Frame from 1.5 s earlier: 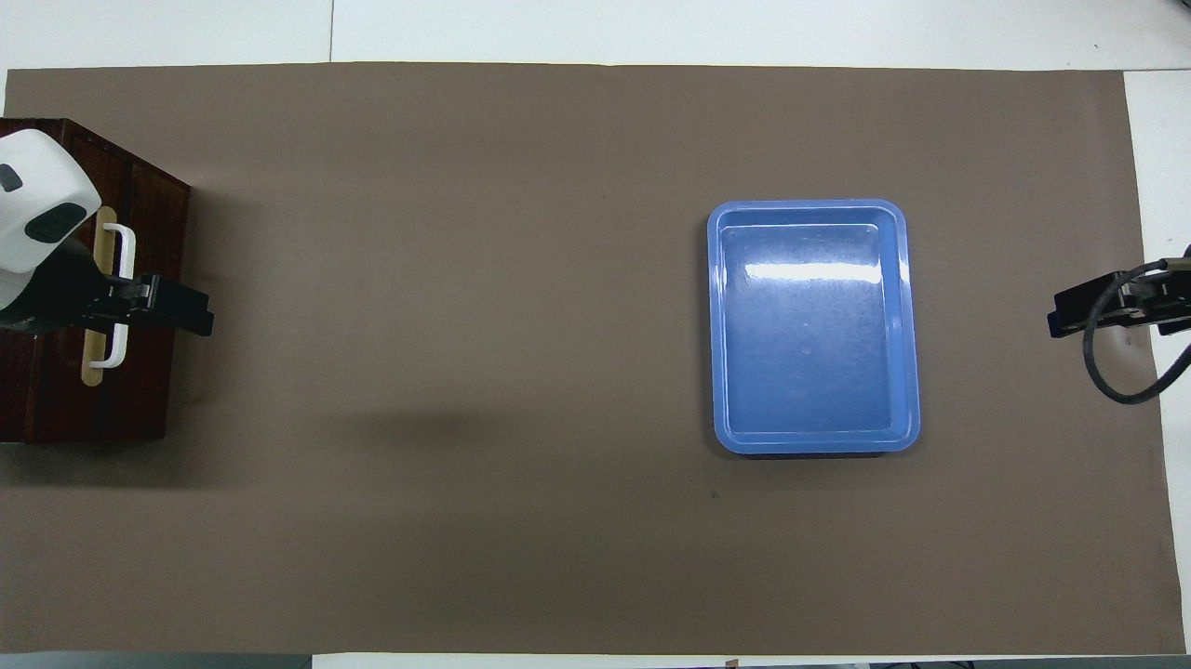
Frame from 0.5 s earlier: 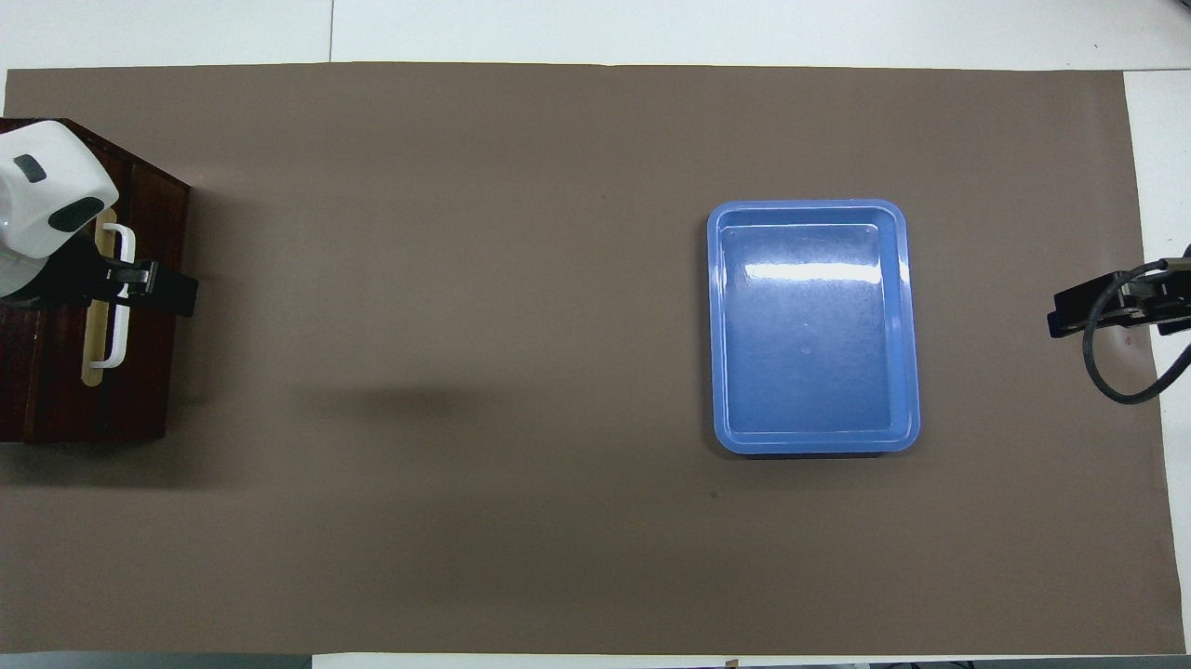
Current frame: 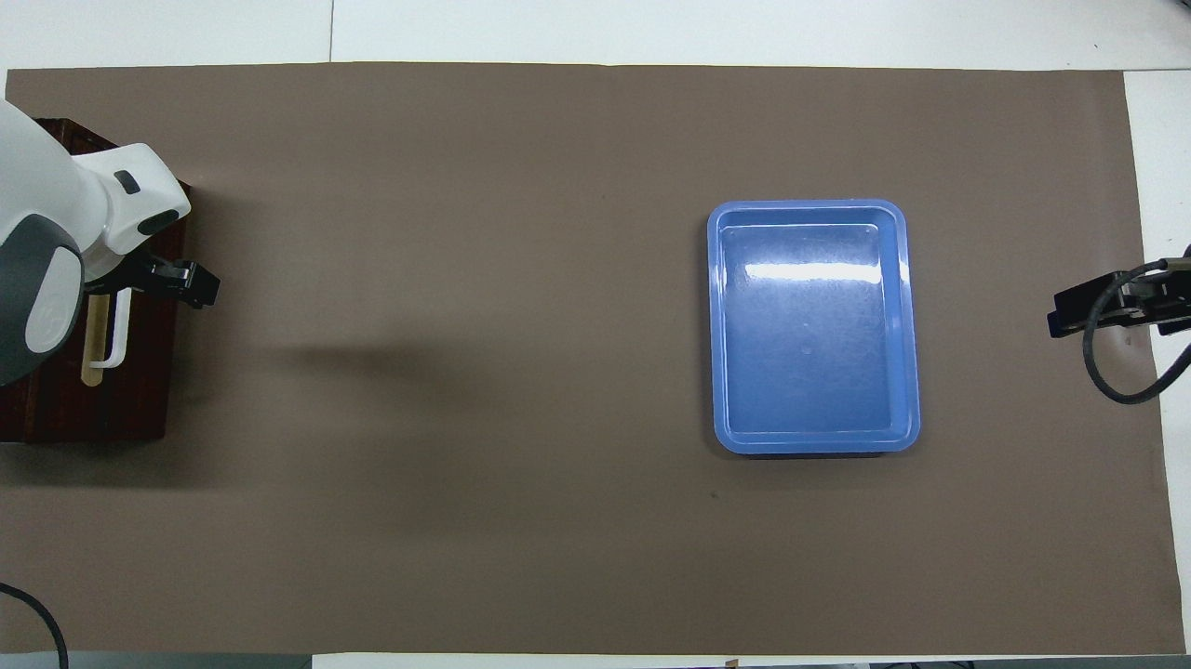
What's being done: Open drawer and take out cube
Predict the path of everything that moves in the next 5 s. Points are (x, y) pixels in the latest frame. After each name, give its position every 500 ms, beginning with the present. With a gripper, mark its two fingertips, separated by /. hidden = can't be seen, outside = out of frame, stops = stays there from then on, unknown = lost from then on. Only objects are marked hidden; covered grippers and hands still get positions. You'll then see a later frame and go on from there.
wooden drawer with white handle: (86, 292) (86, 292) (86, 292) (117, 284) (131, 282) stops
robot's left gripper: (186, 293)/(98, 276) (192, 299)/(109, 285) (205, 304)/(125, 289) (281, 306)/(206, 280) (306, 309)/(233, 280) (291, 276)/(206, 248) (249, 226)/(158, 236) (150, 198)/(93, 264) (149, 220)/(115, 294) (145, 230)/(117, 302) (150, 232)/(131, 304)

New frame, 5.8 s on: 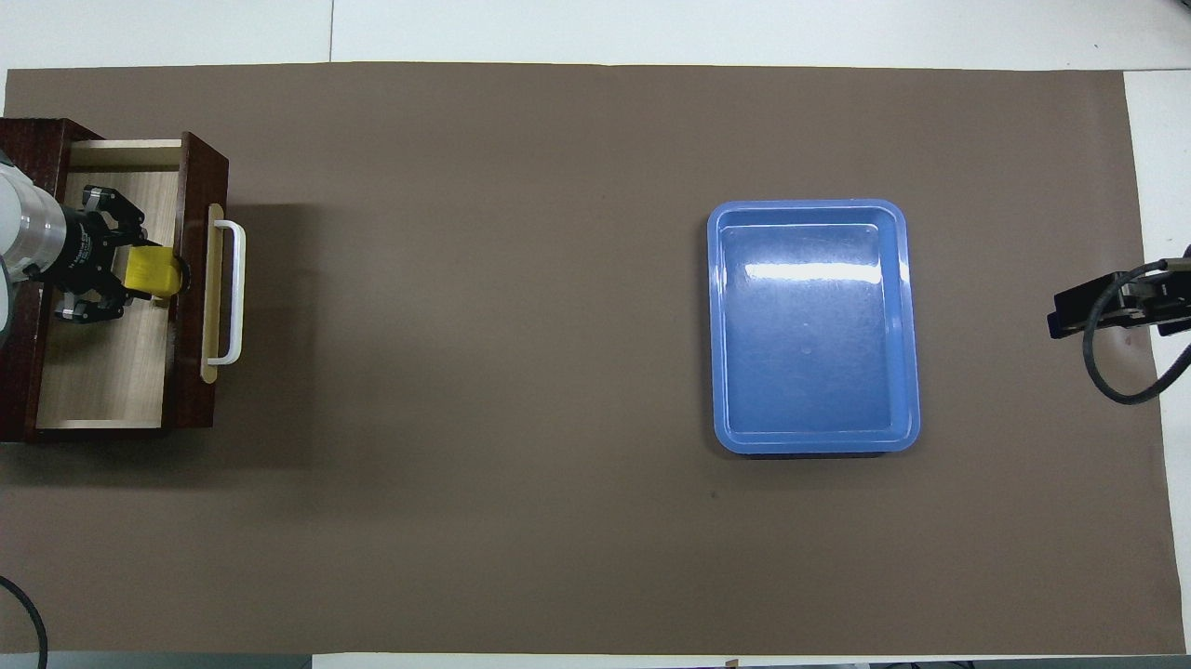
yellow cube: (153, 271) (156, 240) (277, 227) (354, 226) (381, 225) (393, 227) (400, 230) (403, 231) (404, 232) (405, 235) (412, 245)
robot's left gripper: (150, 245)/(141, 288) (150, 214)/(138, 261) (261, 205)/(255, 251) (339, 210)/(341, 258) (362, 209)/(366, 256) (371, 212)/(376, 260) (378, 213)/(382, 260) (381, 215)/(385, 261) (382, 215)/(386, 262) (383, 219)/(388, 265) (392, 231)/(396, 277)
robot's right gripper: (1161, 328)/(1059, 331) (1157, 329)/(1055, 332) (1072, 345)/(986, 319) (866, 373)/(811, 305) (685, 376)/(655, 301) (559, 356)/(540, 281) (500, 328)/(491, 251) (476, 306)/(464, 226) (462, 303)/(449, 223) (455, 274)/(442, 191) (444, 271)/(430, 188)

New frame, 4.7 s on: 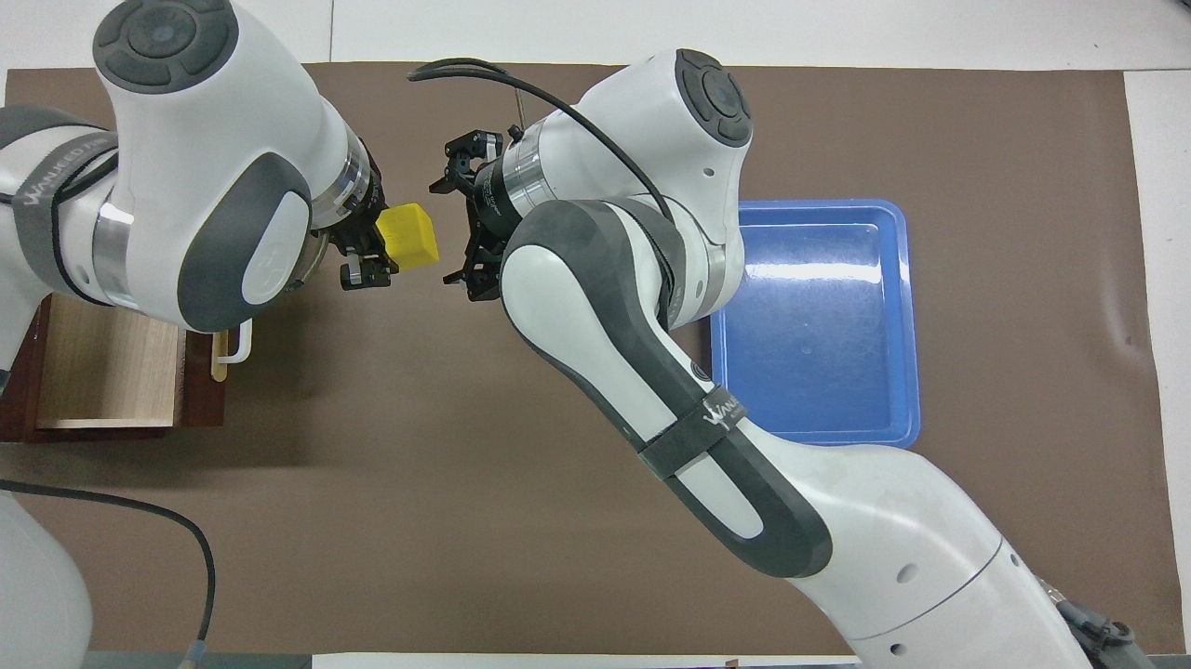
wooden drawer with white handle: (138, 281) (138, 281) (138, 281) (138, 281) (138, 281) (138, 281) (138, 281) (138, 281) (138, 281) (123, 286) (101, 290)
yellow cube: (406, 236) (415, 250) (419, 267) (408, 277) (408, 277) (411, 275) (408, 277) (540, 212) (737, 217) (822, 259) (850, 295)
robot's left gripper: (385, 220)/(389, 266) (396, 237)/(399, 283) (396, 251)/(400, 298) (383, 261)/(387, 309) (386, 255)/(392, 303) (387, 260)/(395, 308) (381, 238)/(383, 321) (302, 225)/(299, 305) (249, 233)/(240, 309) (175, 226)/(159, 302) (97, 224)/(75, 299)
robot's right gripper: (450, 273)/(436, 191) (435, 278)/(420, 195) (434, 291)/(415, 211) (430, 300)/(411, 227) (427, 297)/(412, 237) (427, 300)/(415, 253) (429, 301)/(416, 254) (550, 238)/(540, 191) (748, 239)/(735, 196) (873, 300)/(858, 259) (855, 333)/(842, 295)

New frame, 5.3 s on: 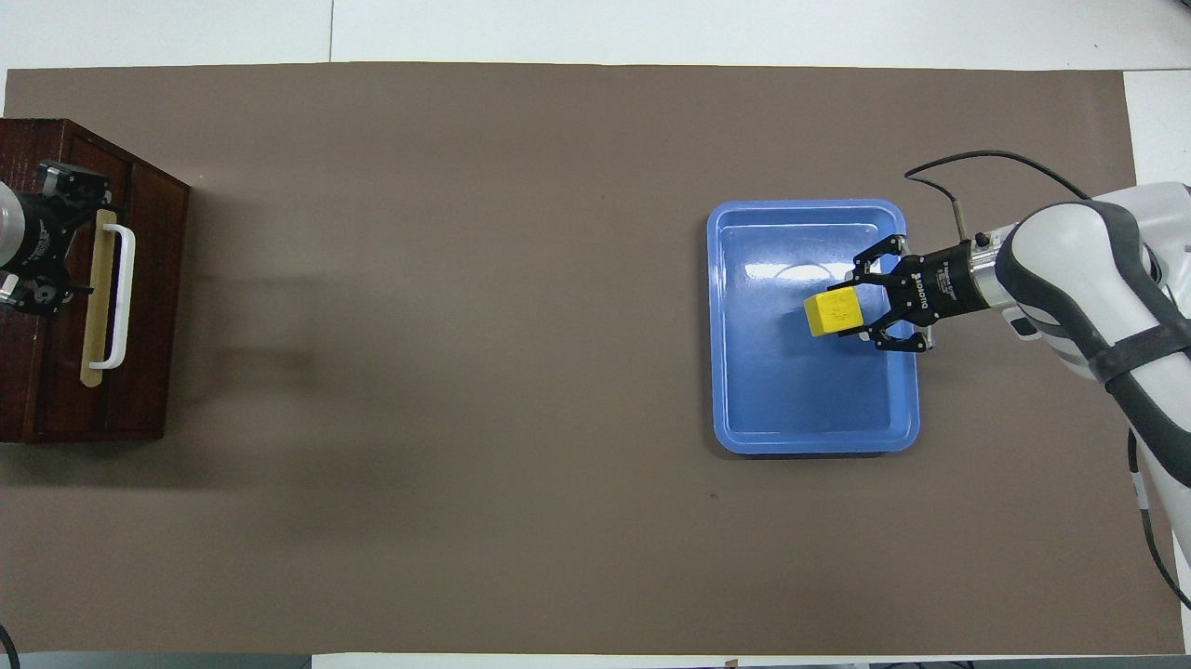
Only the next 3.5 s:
yellow cube: (834, 312) (809, 324) stops
robot's left gripper: (125, 197)/(93, 271) (232, 202)/(157, 262) (211, 275)/(108, 284) (178, 296)/(78, 296) (188, 298)/(91, 300) (193, 301)/(96, 308) (196, 316)/(99, 320) (197, 323)/(101, 319)
robot's right gripper: (834, 329)/(824, 291) (815, 344)/(807, 306) (813, 345)/(807, 308) (815, 357)/(804, 292) (881, 327)/(855, 254) (1046, 271)/(969, 231) outside/(1108, 296) outside/(1093, 331)

